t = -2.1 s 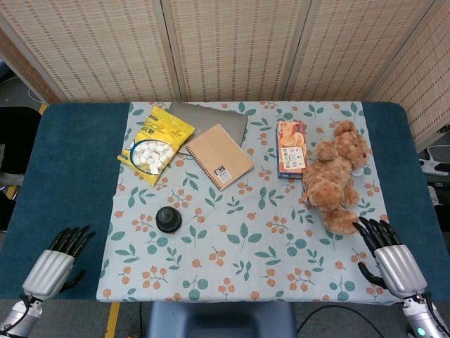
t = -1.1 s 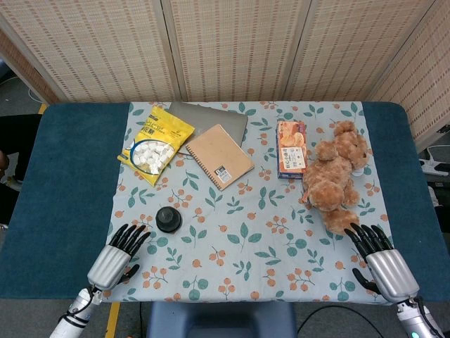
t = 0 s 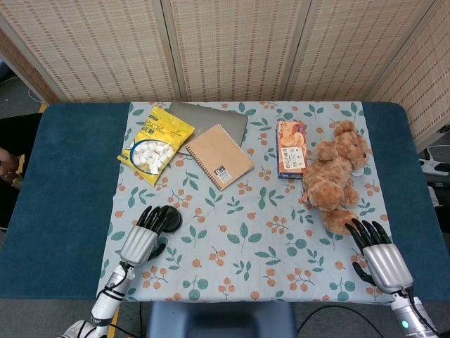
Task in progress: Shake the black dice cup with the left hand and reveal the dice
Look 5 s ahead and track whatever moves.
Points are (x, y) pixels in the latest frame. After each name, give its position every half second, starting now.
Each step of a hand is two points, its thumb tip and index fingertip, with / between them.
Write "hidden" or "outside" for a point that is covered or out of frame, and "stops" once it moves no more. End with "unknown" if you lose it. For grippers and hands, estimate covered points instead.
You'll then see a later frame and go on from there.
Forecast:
black dice cup cover: (167, 218) (168, 218) (169, 217) (170, 219) (170, 219) (170, 219) (170, 218) (166, 213) (158, 203) (150, 197) (146, 201)
black dice cup base: (169, 220) (169, 220) (170, 219) (172, 220) (172, 220) (172, 220) (172, 219) (168, 215) (164, 206) (157, 198) (150, 204)
left robot hand: (165, 244)/(171, 214) (166, 237)/(171, 208) (167, 230)/(172, 203) (166, 235)/(172, 202) (166, 239)/(174, 206) (170, 237)/(180, 205) (171, 231)/(179, 202) (168, 227)/(175, 198) (162, 218)/(161, 186) (149, 209)/(149, 181) (146, 215)/(150, 185)
right robot hand: (354, 263)/(345, 224) (353, 263)/(344, 225) (353, 263)/(344, 225) (352, 264)/(342, 226) (351, 265)/(341, 227) (352, 264)/(342, 226) (351, 264)/(342, 226) (350, 266)/(340, 228) stops

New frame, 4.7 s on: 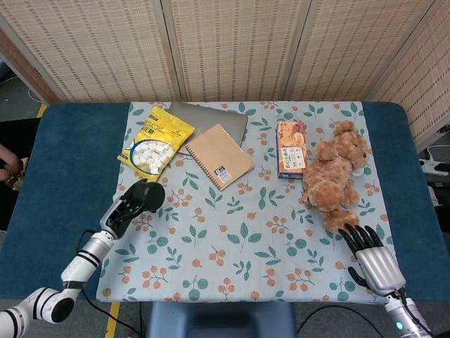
black dice cup cover: (148, 196) (146, 204) (150, 204) (165, 206) (139, 199) (140, 207) (149, 217) (149, 217) (149, 218) (148, 218) (144, 209)
black dice cup base: (154, 196) (148, 207) (153, 206) (173, 210) (142, 201) (142, 208) (150, 218) stops
left robot hand: (143, 207)/(146, 180) (148, 219)/(152, 187) (153, 218)/(156, 187) (169, 223)/(168, 185) (140, 213)/(149, 184) (140, 220)/(153, 194) (147, 229)/(162, 203) (152, 233)/(164, 202) (150, 232)/(161, 203) (148, 232)/(155, 208) (145, 223)/(151, 202)

